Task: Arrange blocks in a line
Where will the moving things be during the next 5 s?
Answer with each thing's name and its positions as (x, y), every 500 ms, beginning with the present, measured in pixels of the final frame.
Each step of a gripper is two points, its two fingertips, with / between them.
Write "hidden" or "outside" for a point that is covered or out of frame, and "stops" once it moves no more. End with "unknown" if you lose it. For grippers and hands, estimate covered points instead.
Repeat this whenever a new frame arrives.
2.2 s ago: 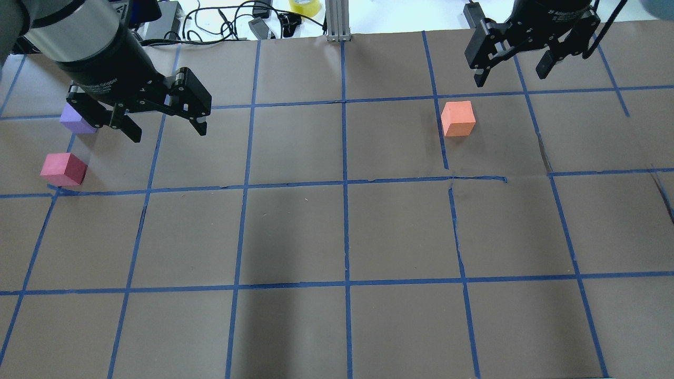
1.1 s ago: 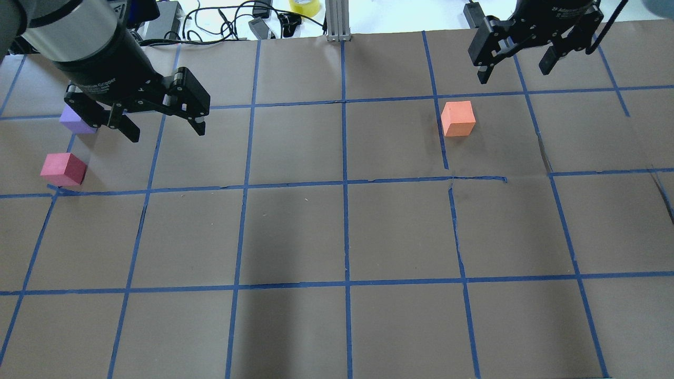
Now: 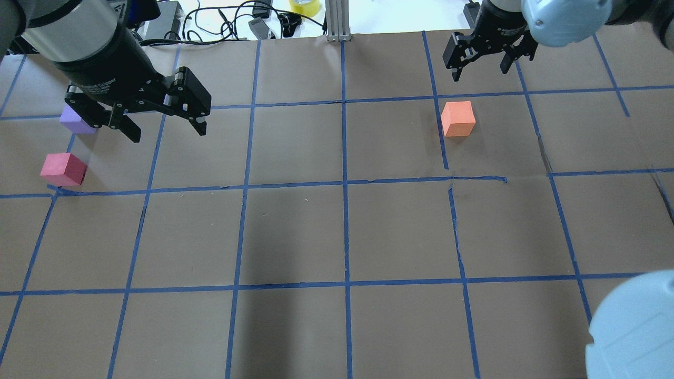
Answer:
orange block: (458, 119) (458, 119) (458, 119) (458, 119) (459, 118) (457, 111) (443, 100) (404, 101) (361, 115) (340, 130) (334, 139)
robot's left gripper: (143, 137)/(202, 130) (143, 137)/(202, 130) (143, 136)/(202, 128) (144, 131)/(203, 123) (145, 128)/(204, 120) (144, 128)/(203, 120) (143, 128)/(202, 121) (143, 128)/(202, 121) (145, 129)/(204, 121) (140, 126)/(200, 119) (141, 124)/(201, 116)
robot's right gripper: (457, 77)/(502, 70) (444, 89)/(482, 82) (445, 99)/(480, 93) (443, 109)/(477, 103) (446, 118)/(473, 114) (447, 112)/(468, 108) (431, 98)/(453, 94) (398, 94)/(420, 93) (351, 113)/(373, 112) (329, 128)/(350, 126) (325, 140)/(345, 138)

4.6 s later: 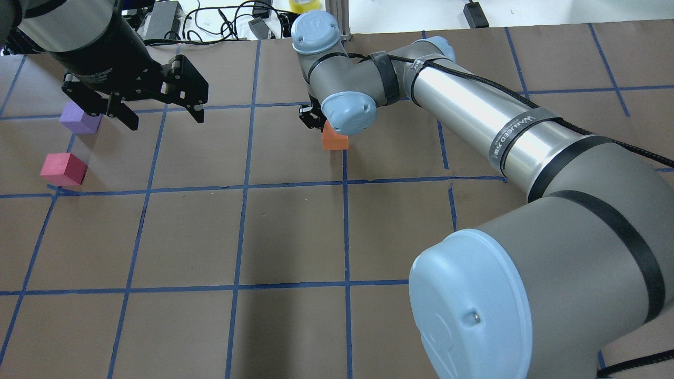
orange block: (336, 134) (334, 141) (333, 144) (333, 144) (333, 144) (333, 144) (333, 144) (333, 144) (324, 138) (257, 118) (163, 114)
robot's left gripper: (140, 125)/(200, 118) (141, 123)/(200, 116) (147, 125)/(205, 118) (181, 114)/(232, 105) (265, 115)/(307, 108) (303, 124)/(340, 118) (314, 135)/(349, 130) (317, 144)/(348, 139) (319, 138)/(338, 135) (252, 115)/(271, 108) (152, 116)/(172, 111)
robot's right gripper: (327, 132)/(348, 130) (325, 141)/(345, 139) (319, 132)/(355, 129) (368, 96)/(408, 95) (441, 74)/(486, 70) (474, 68)/(524, 57) (473, 76)/(525, 64) (471, 80)/(523, 68) (470, 85)/(522, 73) stops

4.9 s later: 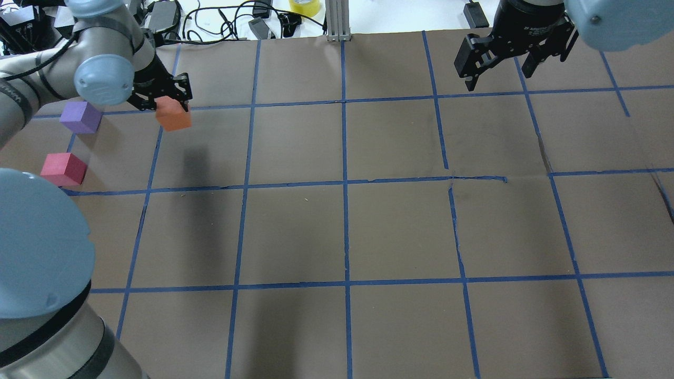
orange block: (173, 113) (120, 119) (69, 125) (61, 127) (60, 129) (61, 134) (68, 139) (73, 143) stops
robot's left gripper: (168, 114)/(187, 109) (95, 128)/(114, 123) (62, 127)/(82, 123) (54, 127)/(74, 123) (54, 130)/(73, 127) (54, 134)/(73, 132) (66, 142)/(84, 140) (67, 145)/(87, 143) (38, 130)/(75, 128) (37, 126)/(82, 121) (80, 110)/(135, 104)

